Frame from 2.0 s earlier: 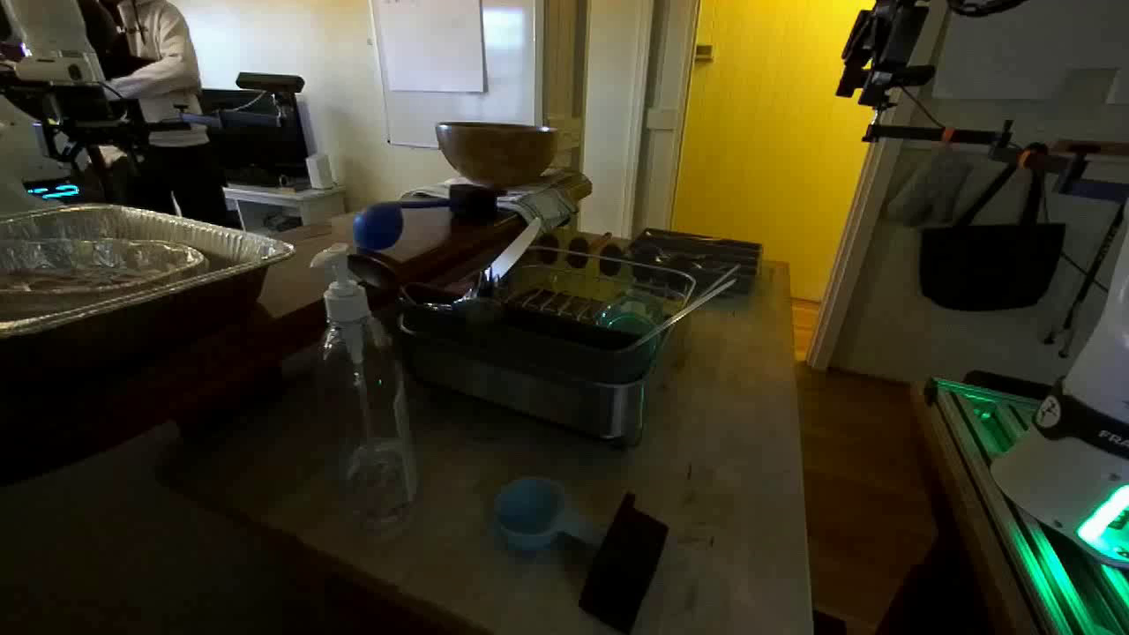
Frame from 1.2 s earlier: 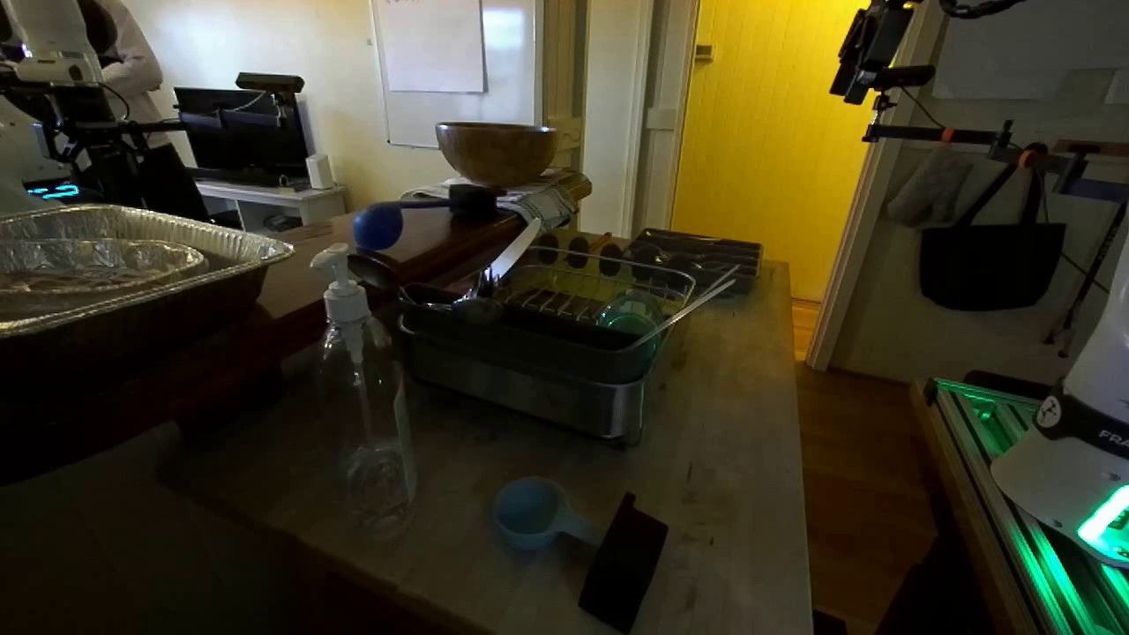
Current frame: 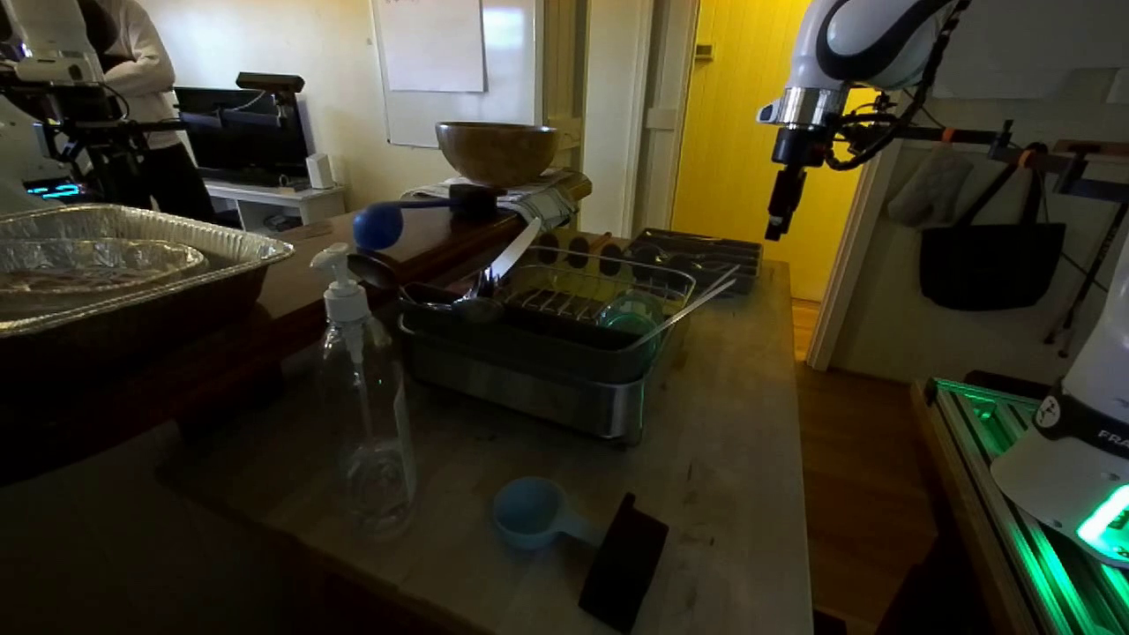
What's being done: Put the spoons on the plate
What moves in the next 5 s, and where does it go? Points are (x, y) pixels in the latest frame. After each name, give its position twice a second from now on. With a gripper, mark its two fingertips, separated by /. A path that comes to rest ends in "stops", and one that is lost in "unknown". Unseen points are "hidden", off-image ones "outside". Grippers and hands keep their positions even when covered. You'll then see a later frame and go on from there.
gripper: (780, 234)/(773, 241) (768, 233)/(757, 242) (742, 273)/(725, 285) (709, 289)/(690, 298) (685, 291)/(667, 301) (673, 302)/(661, 309) (664, 300)/(660, 302) (665, 301)/(663, 302) (693, 297)/(691, 298) (710, 289)/(709, 291) (716, 265)/(715, 267)

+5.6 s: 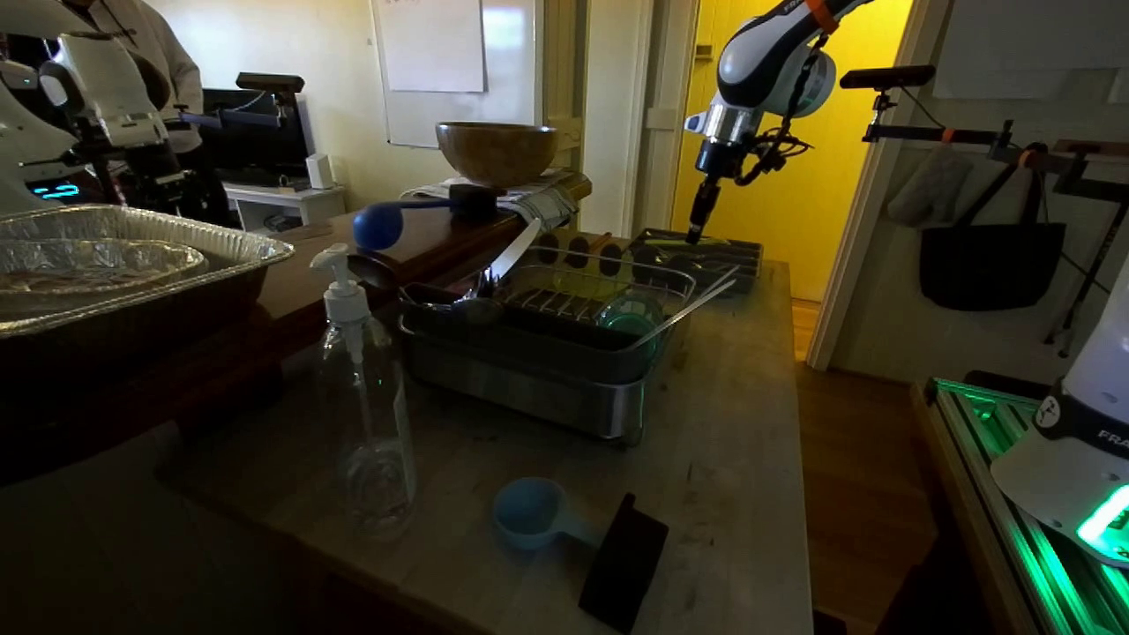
metal spoon: (688, 247) (654, 249) (628, 253) (615, 259) (602, 265) stops
gripper: (692, 243)/(692, 244) (657, 246)/(656, 248) (627, 257)/(626, 258) (612, 266)/(610, 267) (604, 271)/(600, 272) (609, 262)/(593, 266) (644, 256)/(622, 263) (674, 269)/(654, 277) (676, 282)/(659, 295) (667, 292)/(656, 299) (667, 289)/(652, 298)

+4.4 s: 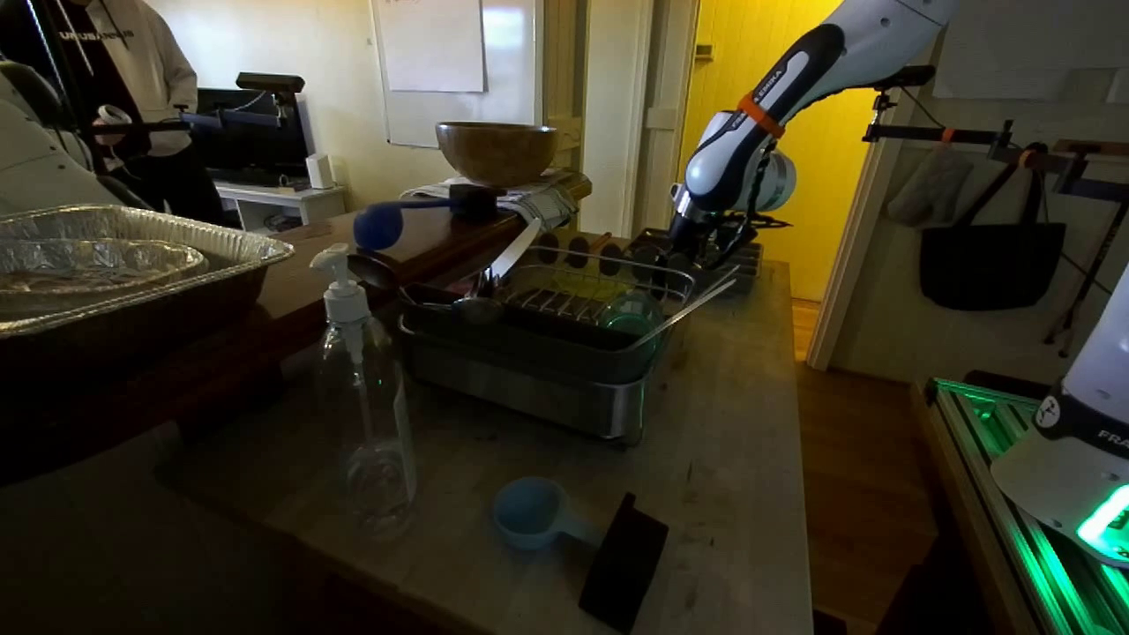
gripper: (668, 291)/(656, 300) (666, 290)/(653, 299) (674, 282)/(656, 293) (673, 293)/(659, 300) (669, 294)/(664, 297) (688, 300)/(684, 302) (725, 277)/(722, 280) (717, 253)/(715, 256) (684, 258)/(681, 260) (658, 271)/(654, 274) (640, 279)/(635, 281)

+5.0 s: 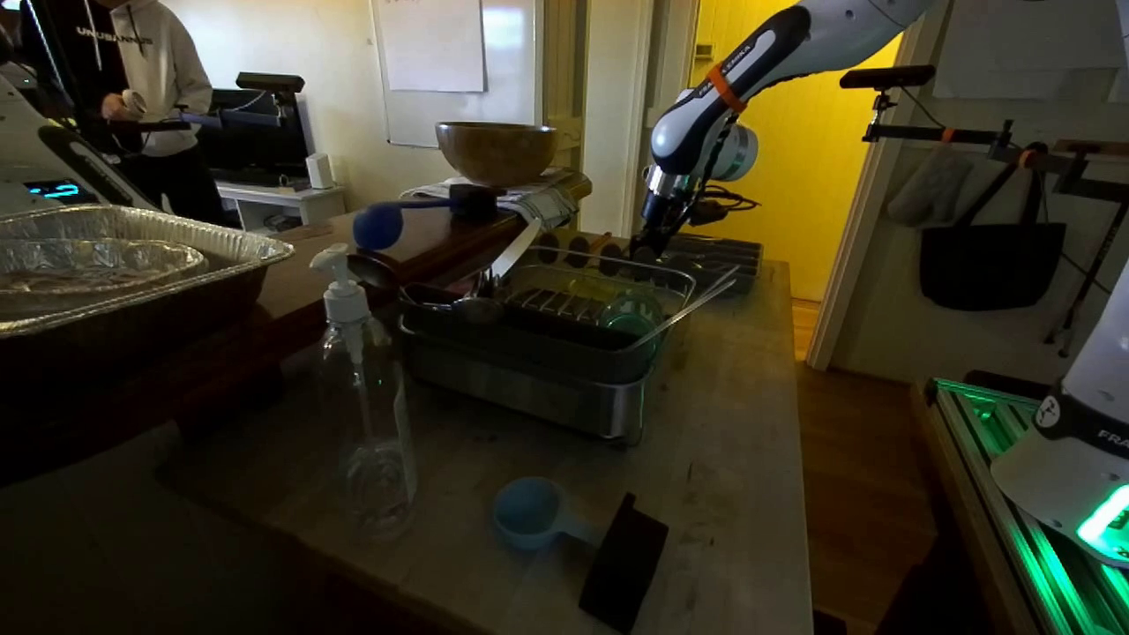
gripper: (640, 279)/(635, 281) (645, 264)/(630, 270) (675, 255)/(659, 264) (694, 271)/(683, 284) (696, 281)/(687, 297) (690, 286)/(683, 303) (687, 292)/(679, 308) (686, 294)/(678, 308) (687, 292)/(678, 305) stops

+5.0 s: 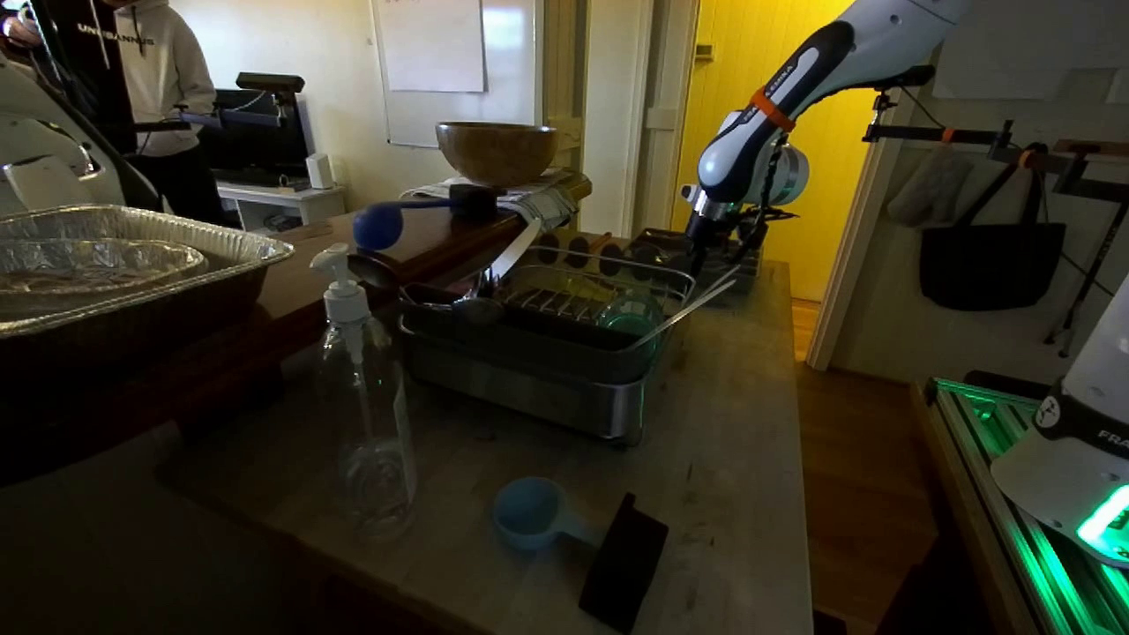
metal spoon: (688, 282) (688, 266) (677, 251) (654, 240) (625, 244) (608, 247) (597, 248) (591, 250) (586, 256) stops
gripper: (681, 296)/(679, 298) (689, 278)/(687, 280) (689, 251)/(687, 253) (657, 243)/(654, 244) (627, 252)/(623, 252) (612, 260)/(608, 260) (604, 267)/(599, 267) (596, 270)/(591, 270) (591, 278)/(586, 278) (592, 272)/(572, 271) (604, 253)/(574, 251)

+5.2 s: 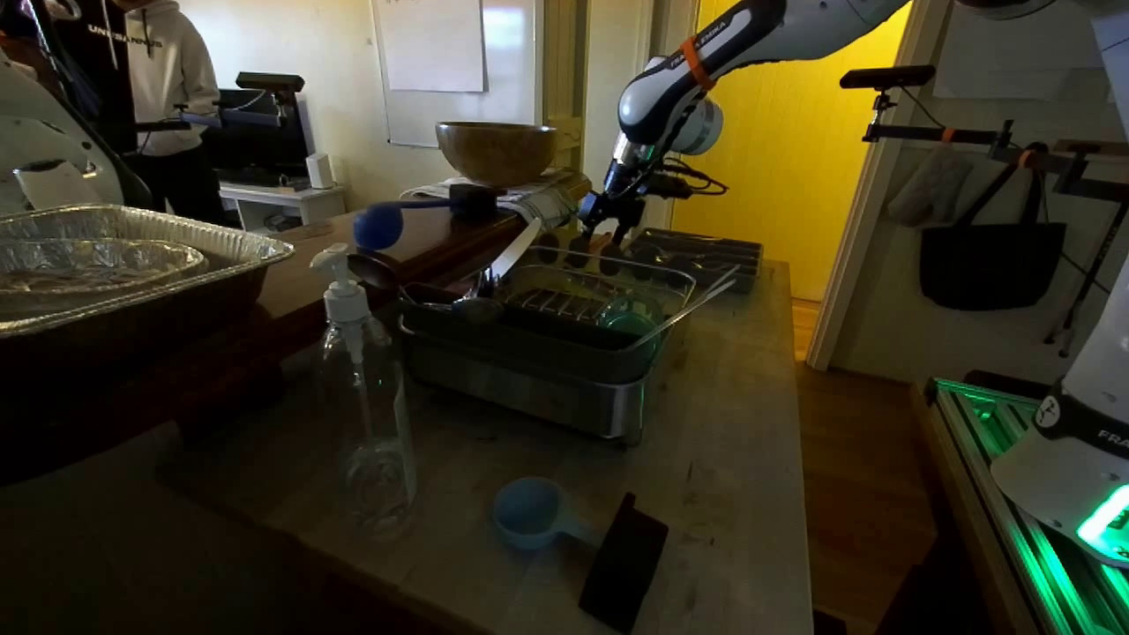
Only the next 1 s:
gripper: (615, 244)/(586, 245) (648, 222)/(624, 230) (670, 218)/(653, 227)

